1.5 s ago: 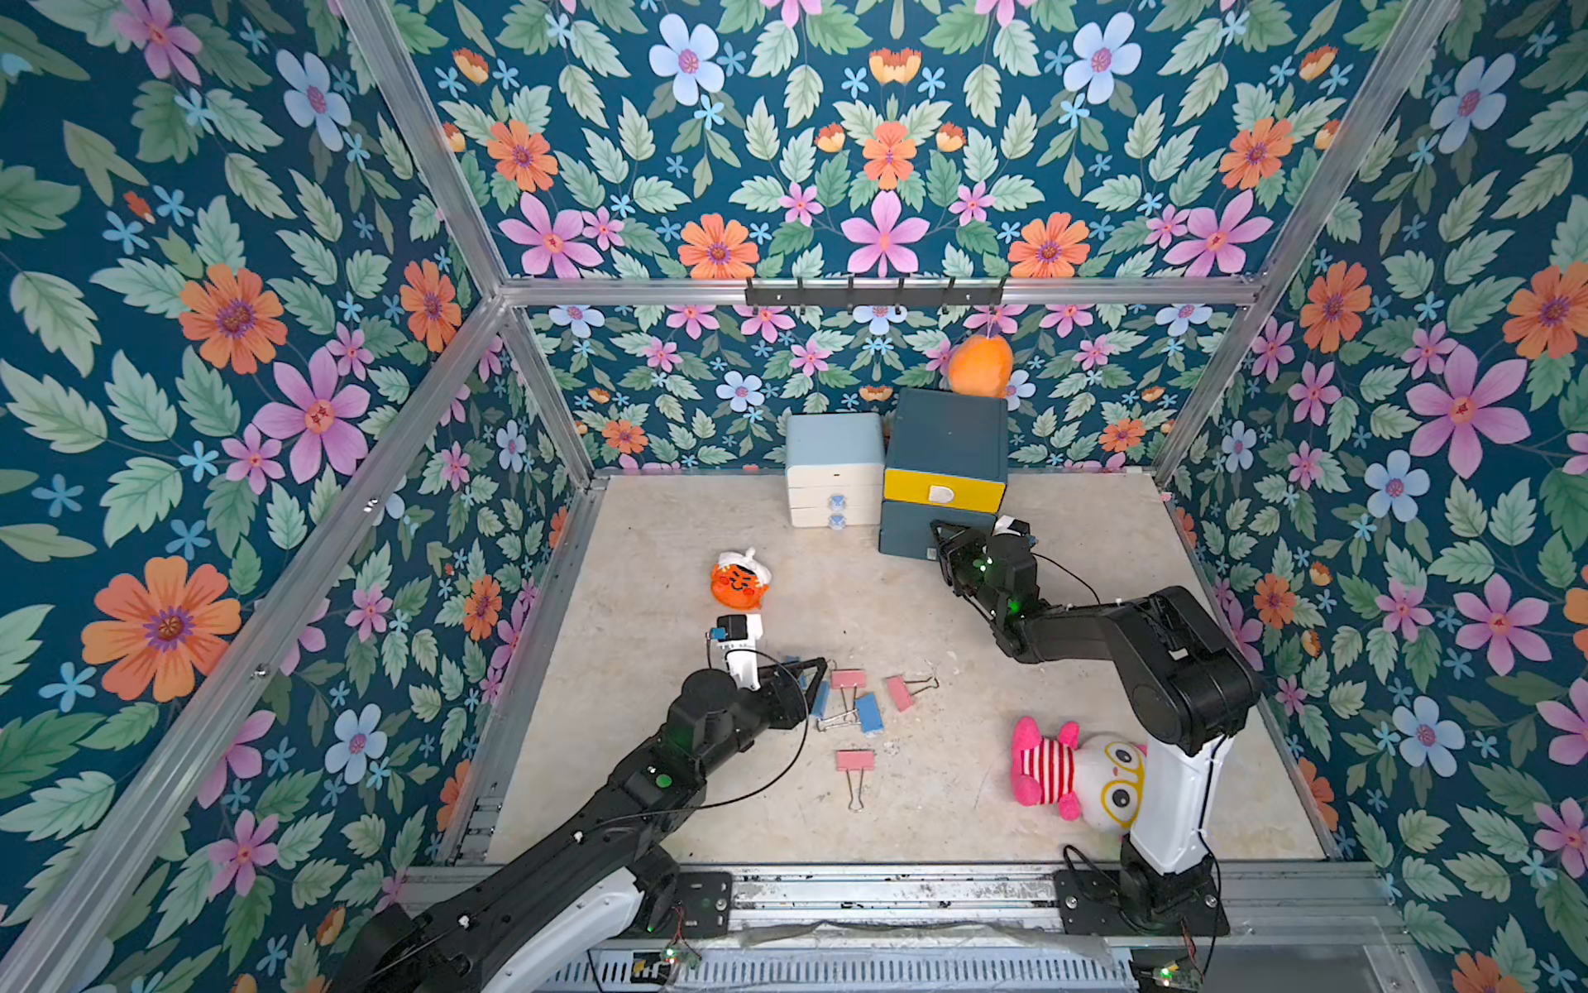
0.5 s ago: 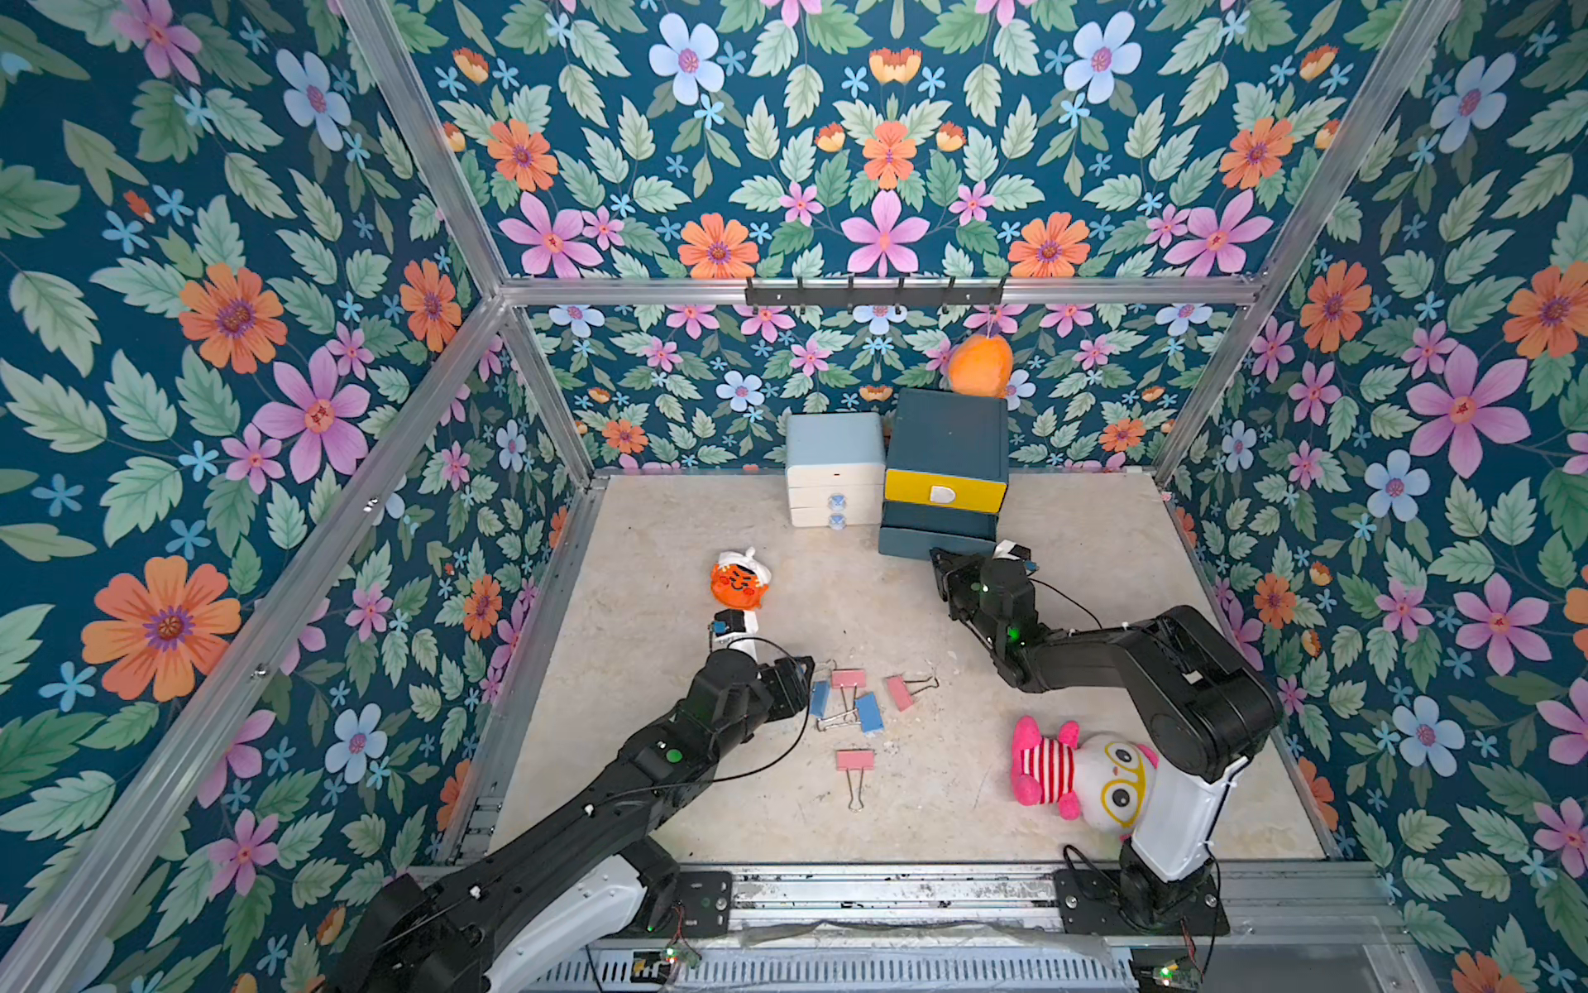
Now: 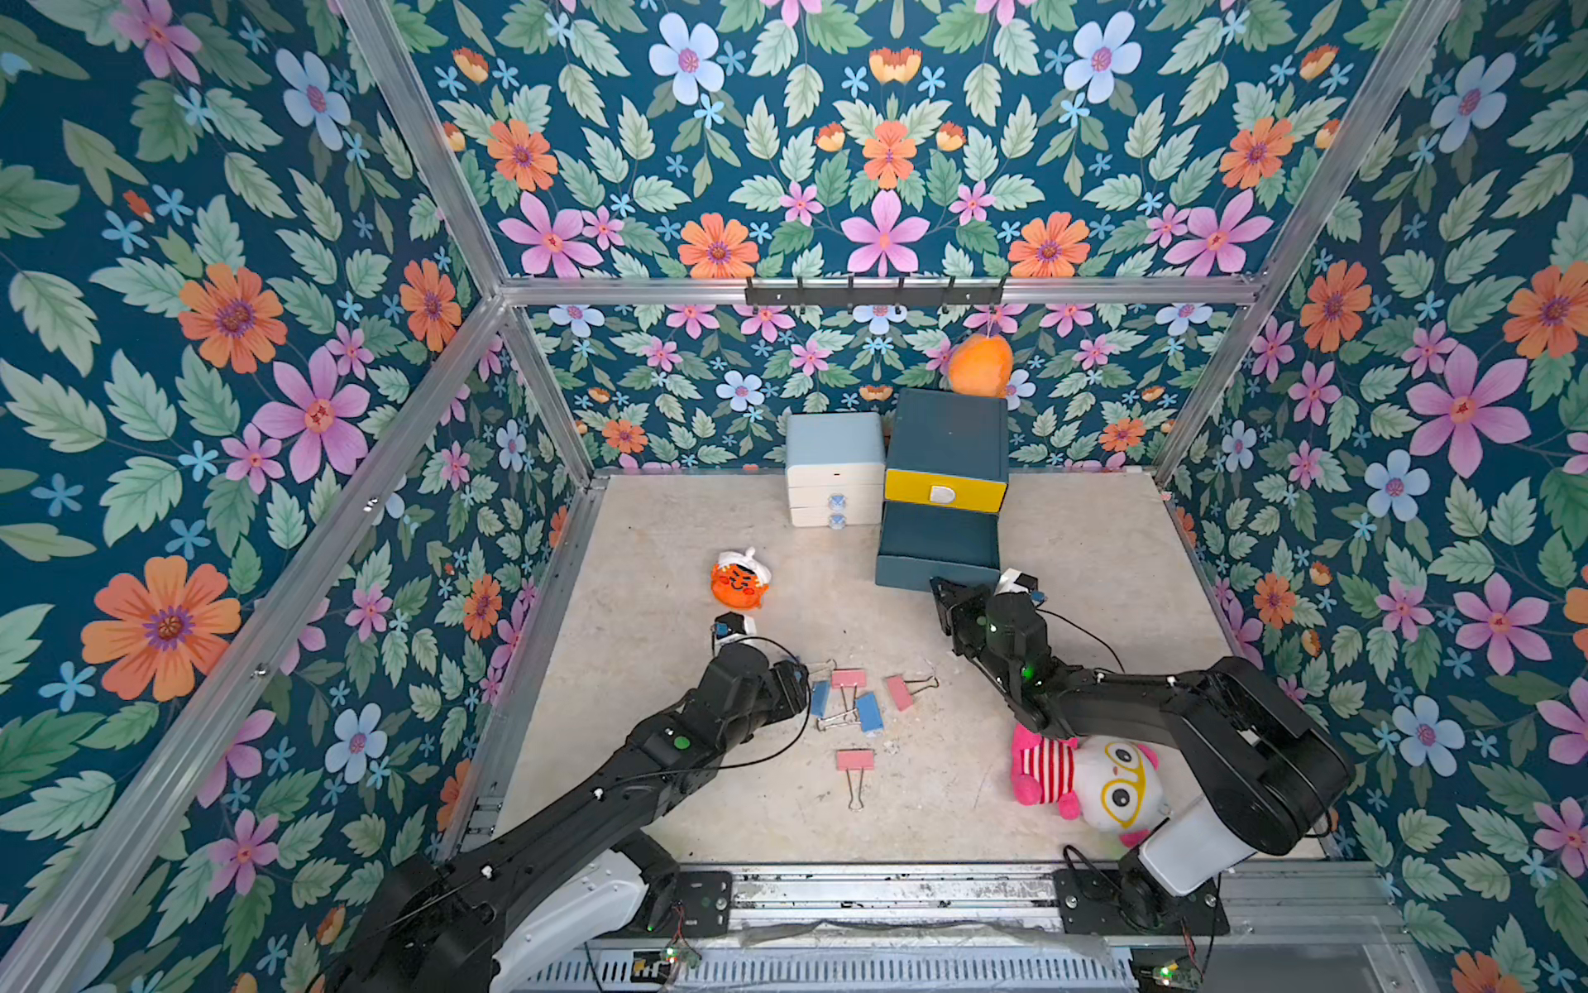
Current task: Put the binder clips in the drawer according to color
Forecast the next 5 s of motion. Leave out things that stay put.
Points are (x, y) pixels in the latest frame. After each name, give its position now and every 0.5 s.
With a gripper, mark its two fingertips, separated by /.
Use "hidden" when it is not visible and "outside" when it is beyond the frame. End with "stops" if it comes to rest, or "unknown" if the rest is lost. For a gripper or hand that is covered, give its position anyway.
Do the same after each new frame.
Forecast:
robot's left gripper: (775, 682)/(806, 672) (777, 686)/(811, 676) (780, 688)/(815, 677) (814, 739)/(860, 734) (818, 755)/(870, 754) (831, 753)/(876, 752) (836, 753)/(863, 752) (813, 777)/(862, 767) (829, 808)/(873, 753) (827, 808)/(861, 752) (819, 811)/(842, 772)
robot's right gripper: (937, 581)/(937, 583) (934, 586)/(935, 594) (952, 573)/(958, 594) (969, 640)/(993, 653) (991, 733)/(1011, 742) (990, 755)/(1007, 765) stops

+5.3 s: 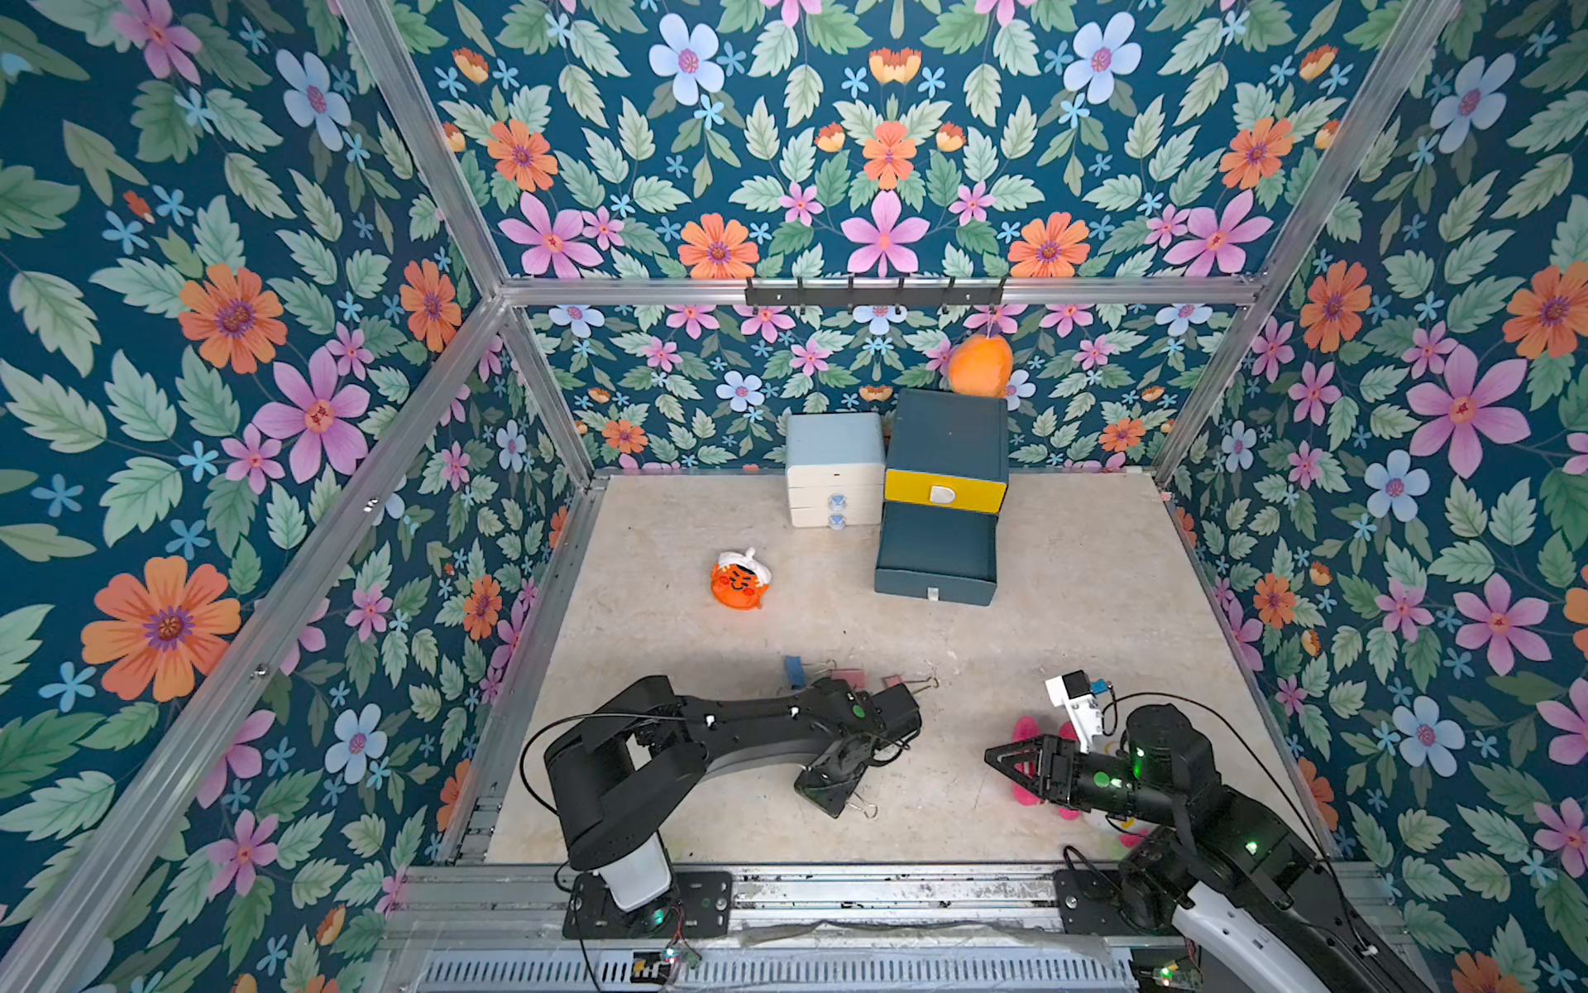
pink binder clip: (844, 792) hidden hidden hidden hidden (916, 554) (916, 554) (916, 554) (916, 554) hidden hidden
robot's left gripper: (821, 808)/(839, 778) (870, 672)/(896, 650) (908, 540)/(938, 529) (906, 531)/(941, 516) (894, 535)/(934, 519) (860, 622)/(910, 639) (876, 661)/(912, 703) (885, 667)/(914, 714) (887, 679)/(904, 706) (909, 646)/(931, 671) (932, 538)/(960, 553)
robot's right gripper: (985, 757)/(999, 765) (997, 739)/(1009, 742) (1003, 695)/(1019, 697) (1006, 698)/(1021, 701) (1006, 697)/(1021, 701) (1006, 711)/(1025, 712) (1003, 748)/(1023, 751) (1005, 751)/(1024, 754) (1004, 755)/(1022, 760) (1016, 719)/(1032, 722) (1041, 666)/(1061, 669)

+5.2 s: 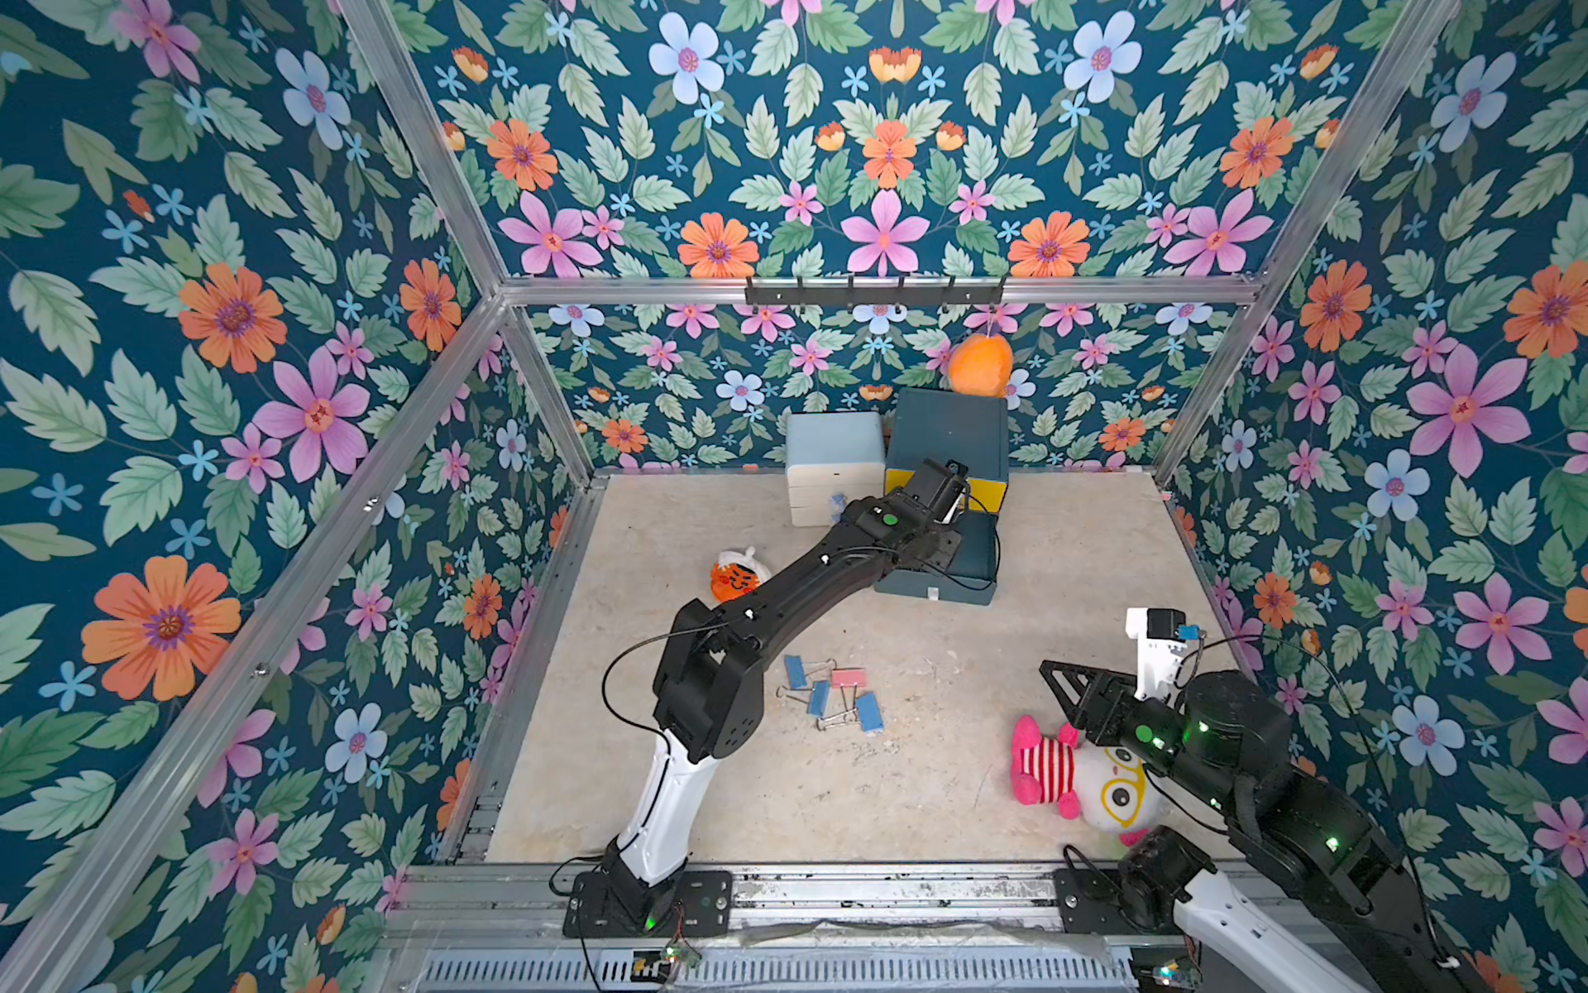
pink binder clip: (849, 683) (849, 683) (849, 683) (849, 683) hidden hidden hidden hidden hidden hidden (935, 558)
robot's left gripper: (921, 534)/(950, 548) (902, 532)/(945, 552) (848, 587)/(893, 600) (825, 657)/(872, 654) (826, 670)/(871, 662) (833, 674)/(873, 669) (837, 679)/(867, 675) (854, 642)/(884, 637) (906, 531)/(938, 526) stops
robot's right gripper: (1042, 667)/(1062, 670) (1039, 666)/(1059, 671) (1020, 680)/(1039, 683) (1015, 690)/(1033, 693) (1011, 694)/(1029, 698) (1007, 698)/(1026, 702) (1006, 701)/(1024, 705) (1011, 699)/(1028, 702) (1022, 676)/(1039, 680) stops

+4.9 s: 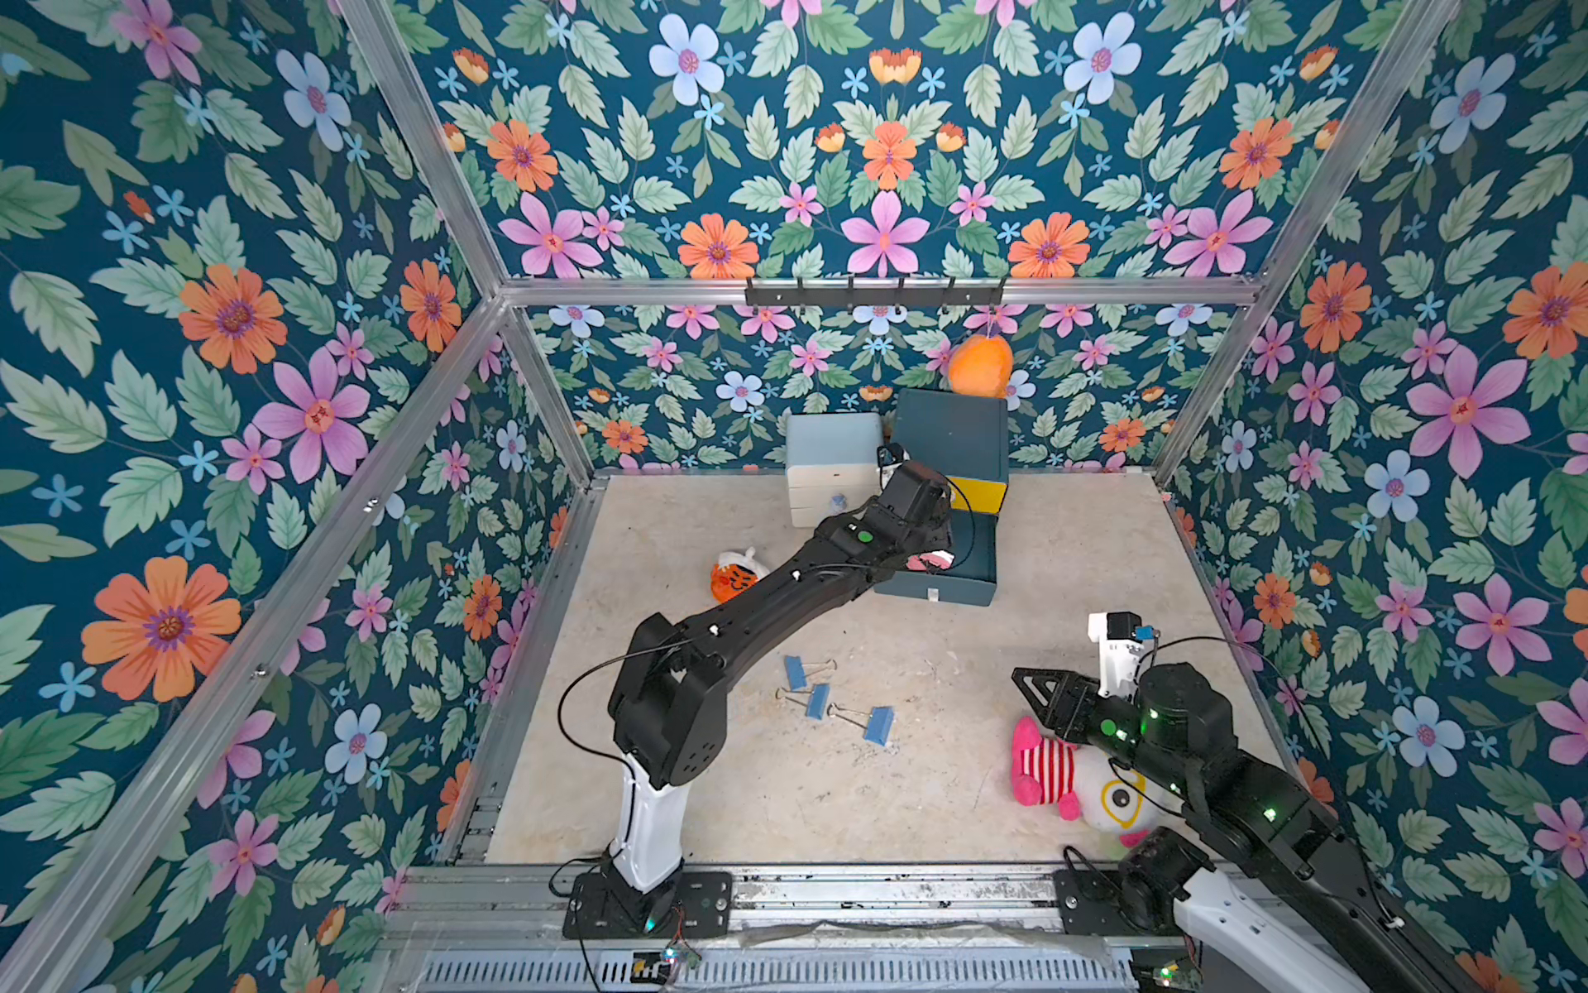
teal middle drawer: (935, 556) (935, 556) (935, 556) (936, 548) (938, 521) stops
teal bottom drawer: hidden hidden hidden hidden (935, 536) (935, 536) (935, 536) (935, 536) (938, 539) (936, 567) (935, 581)
pink binder clip: (916, 554) (916, 554) (916, 554) (916, 544) (918, 516) hidden hidden hidden hidden hidden hidden
pink binder clip: (913, 561) (913, 561) (913, 561) (914, 552) (916, 524) hidden hidden hidden hidden hidden hidden
pink binder clip: (935, 559) (935, 557) (935, 556) (936, 547) (938, 519) hidden hidden hidden hidden hidden hidden
robot's left gripper: (904, 523)/(944, 515) (854, 597)/(889, 589) (796, 688)/(832, 679) (789, 710)/(822, 700) (794, 726)/(829, 715) (794, 726)/(829, 714) (792, 725)/(830, 711) (791, 722)/(829, 708) (788, 724)/(826, 710) (799, 722)/(838, 708) (818, 726)/(863, 714)
robot's right gripper: (1014, 674)/(1031, 678) (970, 639)/(981, 647) (944, 600)/(952, 613) (931, 581)/(936, 591) (943, 538)/(946, 547) (944, 520)/(946, 531) (950, 546)/(951, 564) (936, 541)/(937, 556) (937, 549)/(937, 551) (934, 592)/(934, 594) (933, 615)/(934, 617)

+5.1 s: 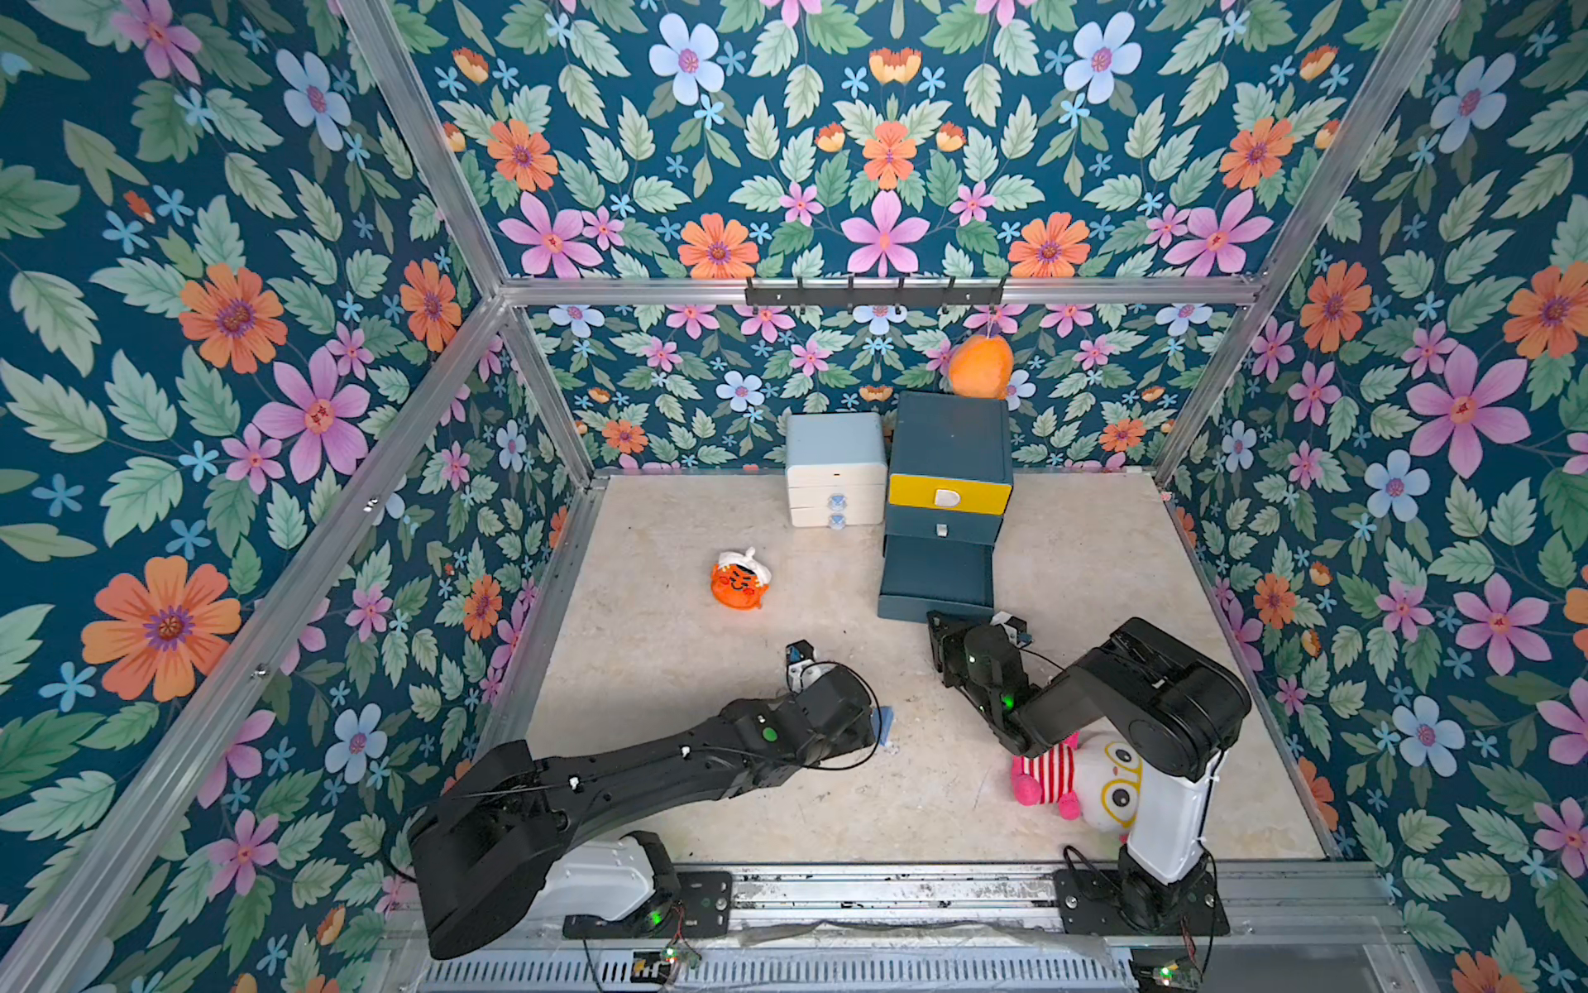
blue binder clip: (873, 722) hidden hidden hidden hidden hidden (925, 586) stops
robot's left gripper: (822, 731)/(867, 717) (853, 759)/(896, 716) (870, 759)/(901, 705) (868, 760)/(886, 722) (900, 682)/(916, 656) (925, 571)/(950, 551) (906, 575)/(943, 551) (806, 691)/(841, 649) (806, 732)/(833, 684) (812, 724)/(825, 697) (878, 619)/(898, 597)
robot's right gripper: (934, 612)/(934, 624) (969, 586)/(985, 614) (1039, 662)/(1069, 678) (1027, 710)/(1054, 718) (1027, 720)/(1052, 727) (1027, 718)/(1052, 725) (1026, 718)/(1050, 725) (994, 725)/(1017, 725) stops

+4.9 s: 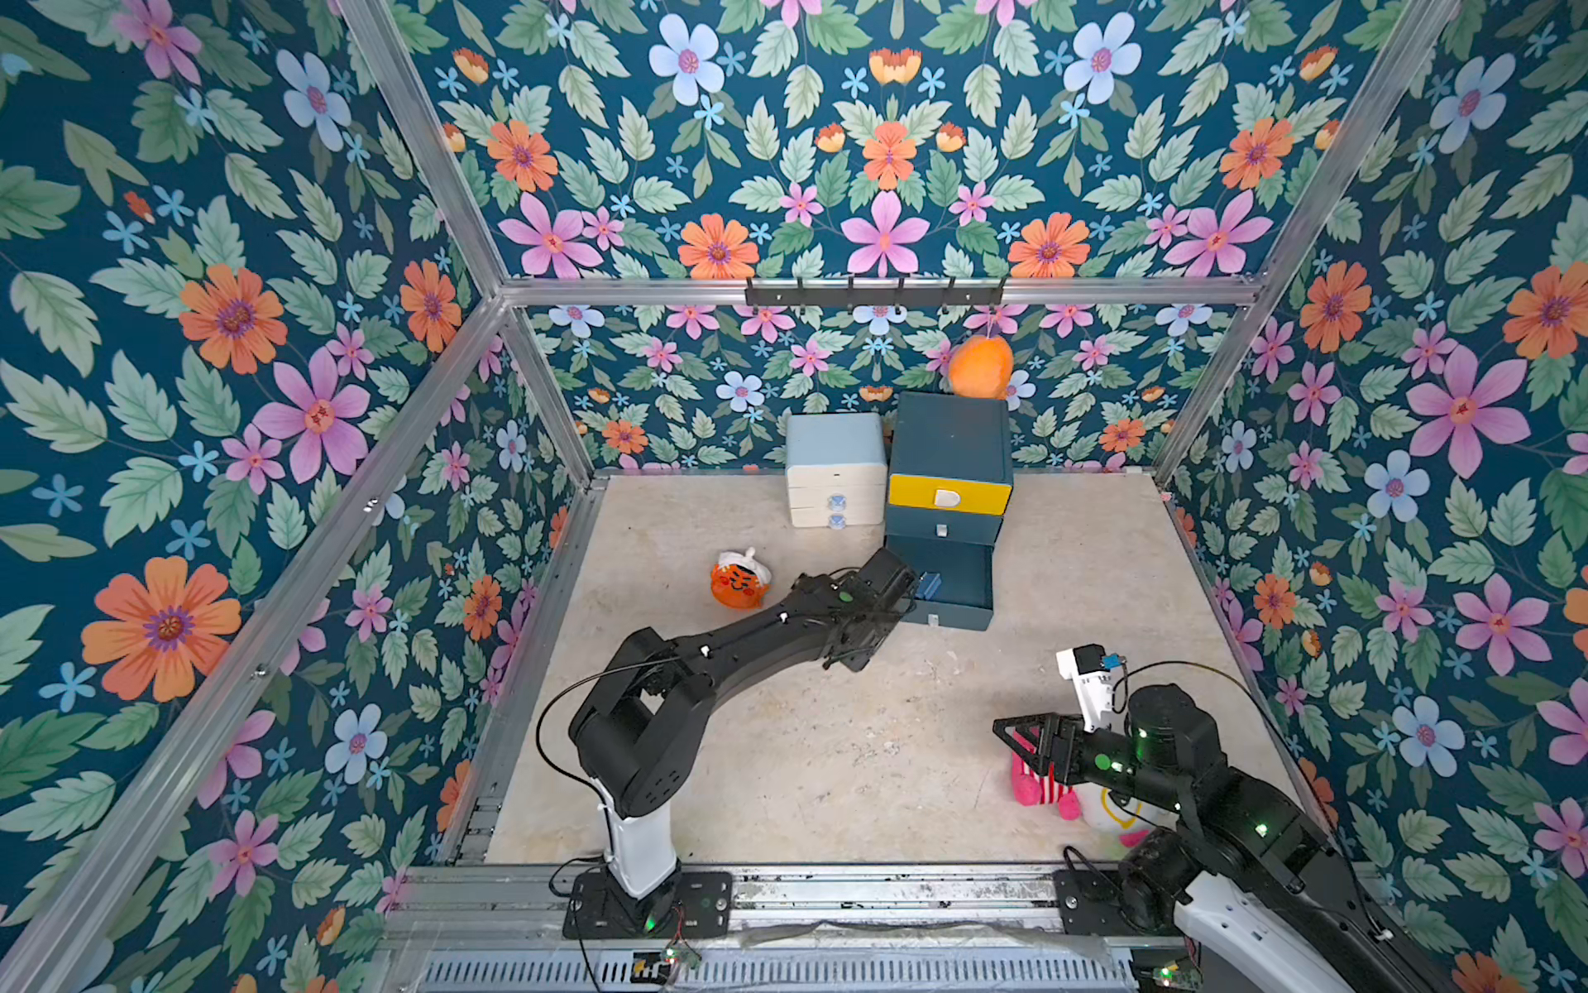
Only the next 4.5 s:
robot's left gripper: (860, 647)/(878, 623) (928, 564)/(953, 550) (915, 573)/(954, 556) (857, 582)/(901, 576) (796, 642)/(839, 640) (803, 644)/(842, 640) (811, 642)/(837, 640) (816, 643)/(831, 642) (877, 586)/(892, 584) (917, 574)/(933, 573)
robot's right gripper: (994, 726)/(1014, 727) (996, 726)/(1015, 727) (996, 724)/(1016, 725) (996, 724)/(1016, 725) (990, 727)/(1010, 729) (992, 724)/(1009, 725) (995, 714)/(1011, 715) (996, 711)/(1012, 713) (1027, 678)/(1044, 682) (1032, 663)/(1050, 668)

